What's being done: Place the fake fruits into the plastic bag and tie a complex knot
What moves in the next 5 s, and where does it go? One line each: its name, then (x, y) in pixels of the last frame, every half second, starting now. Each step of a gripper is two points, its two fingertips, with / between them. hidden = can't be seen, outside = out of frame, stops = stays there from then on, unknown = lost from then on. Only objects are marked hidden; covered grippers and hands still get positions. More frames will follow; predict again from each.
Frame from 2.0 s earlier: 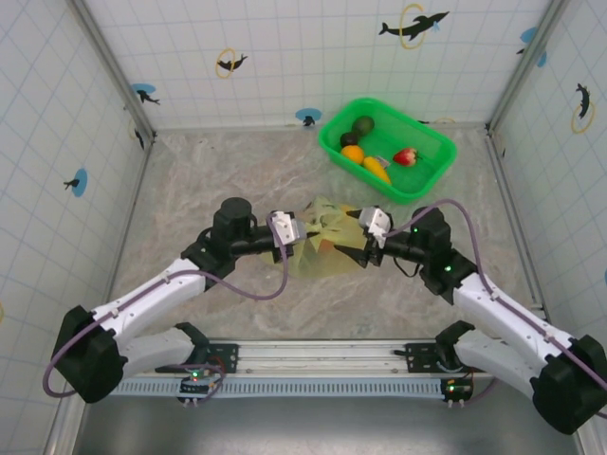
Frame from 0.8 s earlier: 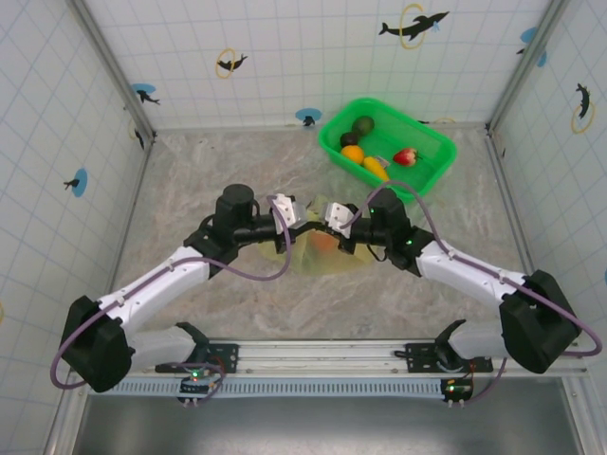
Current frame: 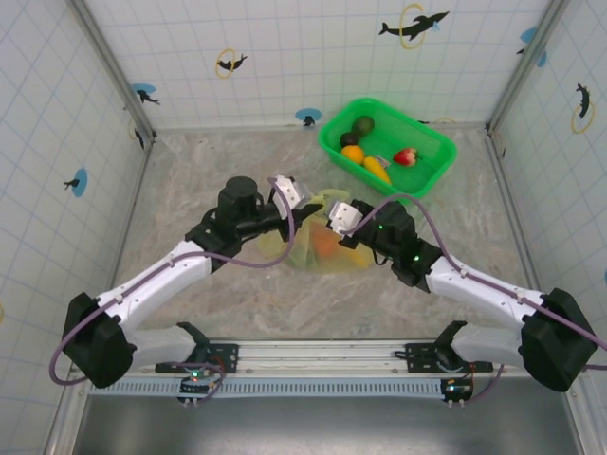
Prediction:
robot's left gripper: (319, 205)/(319, 205) (317, 197)/(319, 201) (313, 193)/(320, 205) (322, 207)/(324, 211) (319, 210)/(319, 210) (318, 211)/(319, 211) (318, 208)/(322, 220) (321, 213)/(321, 213) (322, 213)/(322, 213) (318, 209)/(319, 210) (320, 214)/(320, 216)
robot's right gripper: (326, 208)/(326, 208) (330, 205)/(330, 205) (328, 209)/(328, 209) (325, 211)/(325, 211) (331, 223)/(339, 204) (329, 220)/(329, 220) (321, 224)/(321, 224) (325, 227)/(336, 205) (320, 231)/(331, 208) (332, 207)/(332, 207) (332, 208)/(332, 208)

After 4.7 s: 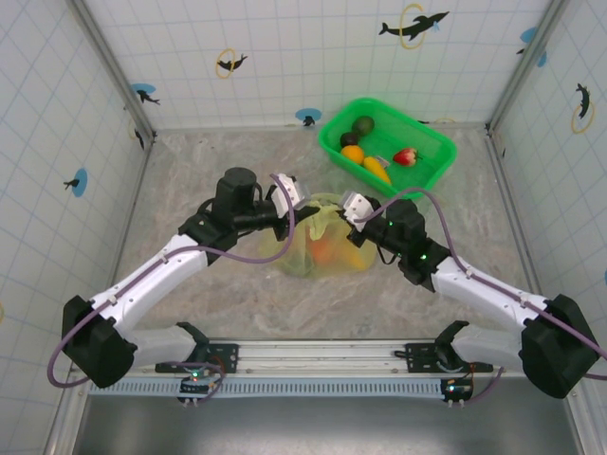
yellow plastic bag with fruits: (320, 240) (320, 242) (320, 243) (320, 245) (315, 254) stops
robot's left gripper: (316, 207)/(317, 209) (320, 220)/(321, 224) (318, 215)/(320, 226) (324, 227)/(324, 227) (313, 238)/(313, 238) (310, 233)/(310, 233) (310, 236)/(310, 236) (311, 238)/(311, 239) stops
robot's right gripper: (332, 206)/(333, 206) (331, 212)/(331, 212) (328, 212)/(328, 212) (327, 214)/(327, 214) (326, 240)/(326, 240) (330, 237)/(332, 233) (320, 223)/(320, 223) (317, 243)/(317, 243) (323, 243)/(324, 243) (328, 235)/(329, 235) (315, 230)/(321, 231)

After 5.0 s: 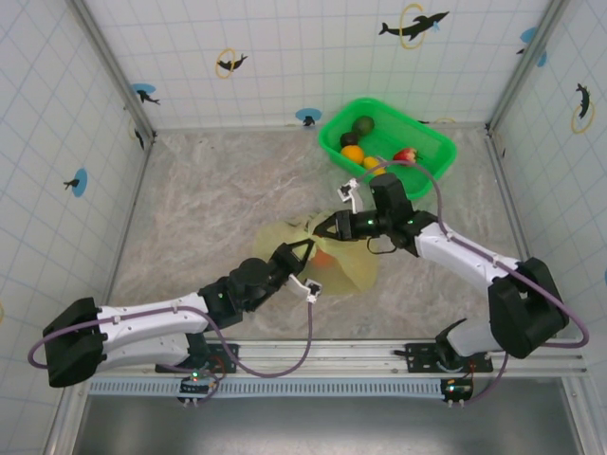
robot's left gripper: (311, 241)/(311, 241) (313, 240)/(313, 241) (313, 240)/(313, 240) (314, 241)/(314, 241) (314, 242)/(314, 242) (314, 243)/(314, 243) (315, 244)/(315, 244) (316, 243)/(313, 247) (309, 242)/(308, 244) (307, 245)/(307, 245) (294, 250)/(294, 250)
robot's right gripper: (315, 230)/(321, 231) (310, 232)/(316, 240) (304, 231)/(306, 236) (309, 225)/(310, 229) (311, 224)/(311, 224) (313, 227)/(315, 235) (312, 233)/(312, 233) (319, 226)/(319, 226) (324, 223)/(324, 223) (325, 223)/(325, 223) (337, 218)/(337, 219)

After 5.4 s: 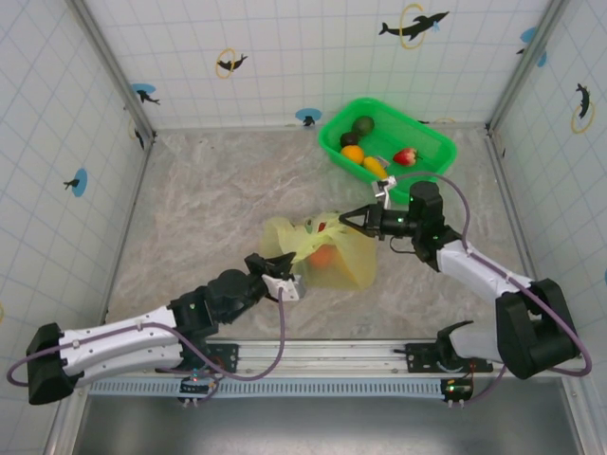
yellow plastic bag with fruits: (322, 250) (321, 249) (324, 246) (325, 246) (325, 252) (326, 254) (325, 255) (326, 254) (326, 252) (326, 245) (329, 239)
robot's left gripper: (293, 254)/(293, 254) (305, 264)/(305, 264) (298, 244)/(298, 244) (308, 256)/(308, 256) (314, 263)/(314, 263) (313, 266)/(315, 270) (312, 267)/(316, 277) (312, 266)/(312, 266) (300, 258)/(300, 258) (281, 245)/(281, 245) (279, 236)/(279, 236)
robot's right gripper: (341, 217)/(341, 217) (327, 204)/(327, 204) (347, 196)/(347, 196) (346, 197)/(346, 197) (339, 212)/(339, 212) (341, 220)/(341, 220) (341, 221)/(341, 221) (342, 220)/(342, 220) (349, 218)/(349, 218) (356, 206)/(356, 207) (354, 192)/(355, 192)

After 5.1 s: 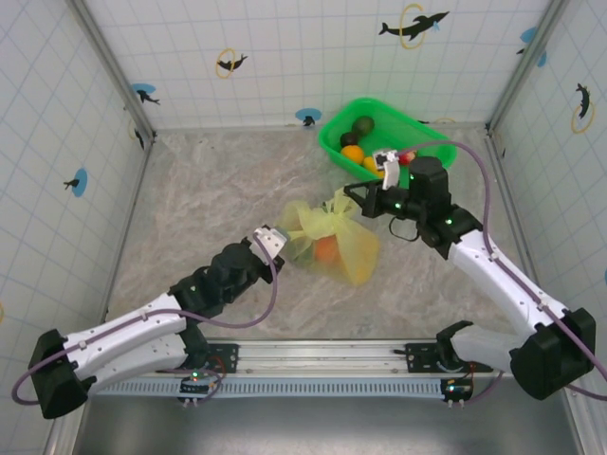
yellow plastic bag with fruits: (330, 238) (331, 239) (330, 245) (330, 249) (330, 250) (331, 249) (336, 246) (350, 241) (363, 237) (362, 239) (360, 241)
robot's left gripper: (283, 238)/(283, 238) (281, 235)/(281, 235) (290, 250)/(290, 250) (295, 257)/(295, 257) (296, 255)/(296, 256) (296, 255)/(296, 255) (290, 245)/(290, 245) (265, 227)/(265, 227) (218, 236)/(218, 236) (263, 233)/(275, 234) (294, 240)/(308, 254)
robot's right gripper: (346, 189)/(346, 189) (344, 184)/(344, 184) (357, 202)/(357, 202) (352, 199)/(363, 197) (340, 211)/(351, 212) (345, 211)/(345, 211) (351, 199)/(351, 199) (385, 205)/(385, 205) (433, 218)/(434, 218) (415, 220)/(416, 220) (412, 221)/(412, 221)

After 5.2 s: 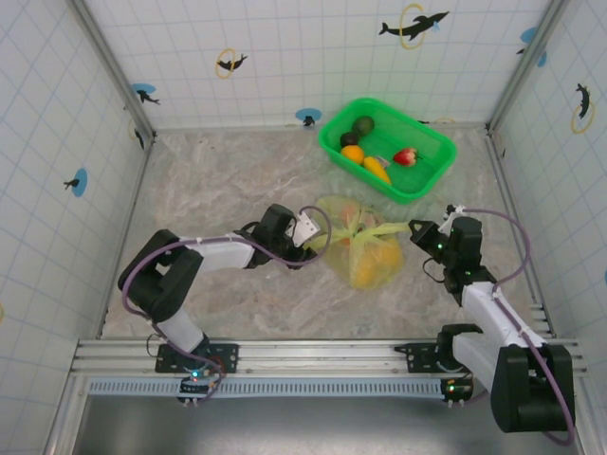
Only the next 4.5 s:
yellow plastic bag with fruits: (359, 242) (352, 242) (342, 246) (340, 250) stops
robot's left gripper: (304, 241)/(315, 256) (294, 231)/(294, 231) (281, 231)/(281, 231) (265, 232)/(293, 246) (211, 221)/(246, 225) (175, 248)/(208, 242) (179, 241)/(210, 235) stops
robot's right gripper: (410, 222)/(410, 222) (414, 218)/(414, 218) (410, 233)/(410, 233) (403, 211)/(427, 223) (423, 214)/(457, 221) (429, 238)/(464, 246) (420, 230)/(453, 234) stops

